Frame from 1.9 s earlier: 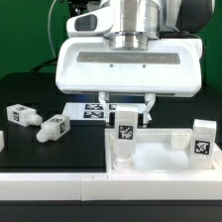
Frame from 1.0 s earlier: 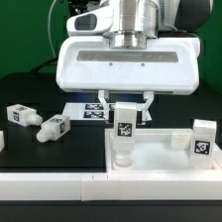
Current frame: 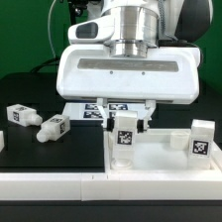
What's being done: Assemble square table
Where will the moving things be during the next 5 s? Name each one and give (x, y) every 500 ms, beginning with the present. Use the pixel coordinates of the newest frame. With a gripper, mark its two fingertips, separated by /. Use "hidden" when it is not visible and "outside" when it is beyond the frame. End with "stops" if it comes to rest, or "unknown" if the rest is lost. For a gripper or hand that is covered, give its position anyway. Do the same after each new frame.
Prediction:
white table leg: (125, 139) (126, 139) (128, 139) (130, 139) (127, 139) (125, 139) (123, 139) stops
gripper: (110, 131)/(139, 132) (102, 130)/(147, 133) (108, 131)/(154, 131) (109, 133)/(145, 133) (113, 132)/(133, 134) (117, 135)/(129, 139) (119, 134)/(124, 139) (108, 129)/(140, 136) (100, 132)/(148, 132) (109, 131)/(137, 131) (108, 131)/(124, 134)

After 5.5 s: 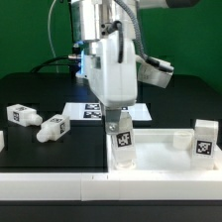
white table leg: (123, 140) (122, 140) (121, 140) (121, 140) (125, 140) (128, 141) (126, 142) (126, 142) (126, 142) (125, 142) (123, 142)
gripper: (108, 128)/(111, 133) (107, 127)/(123, 135) (101, 125)/(139, 132) (103, 126)/(140, 129) (113, 127)/(130, 129) (121, 126)/(123, 131) (122, 123)/(124, 136) (108, 125)/(142, 132) (103, 128)/(148, 131) (116, 128)/(134, 131) (119, 127)/(124, 133)

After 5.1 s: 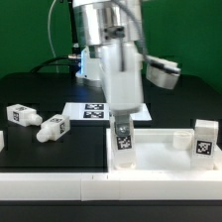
white table leg: (123, 142) (126, 143) (126, 143) (124, 143) (125, 143) (127, 145) stops
gripper: (120, 128)/(122, 134) (122, 125)/(129, 137) (112, 128)/(147, 134) (106, 131)/(141, 134) (117, 131)/(132, 135) (133, 131)/(131, 137) (126, 127)/(139, 139) (107, 129)/(145, 136) (112, 131)/(138, 135) (116, 129)/(127, 135) (125, 129)/(122, 135)

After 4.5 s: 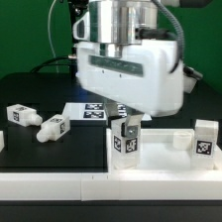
gripper: (116, 129)/(127, 135) (125, 129)/(122, 135) (120, 129)/(143, 140) (113, 131)/(152, 139) (122, 133)/(138, 137) (131, 132)/(132, 139) (134, 133)/(129, 139) (128, 130)/(146, 141) (108, 131)/(148, 138) (117, 133)/(137, 137) (123, 130)/(127, 136)

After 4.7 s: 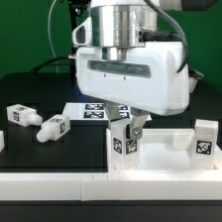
white table leg: (125, 146) (126, 145) (125, 146) (125, 146) (125, 146) (125, 146) (125, 146) (125, 146) (125, 144) (111, 130) (127, 129)
white square tabletop: (164, 157) (164, 156) (163, 156) (163, 156) (163, 156) (163, 156) (163, 156) (163, 156) (162, 154) (140, 144) (133, 140)
white table leg: (204, 147) (204, 145) (203, 146) (203, 146) (203, 146) (203, 146) (203, 146) (203, 146) (201, 145) (183, 127) (179, 116)
gripper: (118, 132)/(132, 137) (128, 130)/(125, 136) (130, 129)/(121, 138) (146, 105)/(136, 115) (158, 104)/(156, 114) (162, 104)/(167, 115) (147, 118)/(151, 128) (152, 133)/(157, 145) (154, 138)/(155, 141) (129, 127)/(129, 128) (119, 128)/(120, 128)

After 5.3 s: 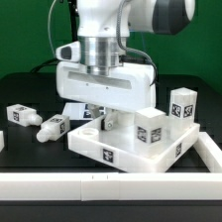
white table leg: (149, 134) (168, 133) (178, 120) (162, 106) (154, 100) (161, 104) (173, 112) (177, 115) hidden hidden hidden
white square tabletop: (135, 140) (136, 139) (137, 132) (117, 124) (120, 123) (134, 130) (146, 140) (151, 144) (159, 146) (163, 147) (164, 148)
white table leg: (182, 112) (178, 107) (152, 100) hidden (94, 92) (100, 97) (111, 105) (115, 109) (120, 109) stops
gripper: (101, 128)/(104, 128) (98, 130)/(100, 130) (88, 131)/(91, 131) (90, 131)/(91, 130) (110, 130)/(110, 129) (117, 138)/(116, 137) (142, 157)/(141, 155) (142, 162)/(141, 160) (159, 170)/(158, 168) (157, 170)/(157, 168) (153, 163)/(152, 161)

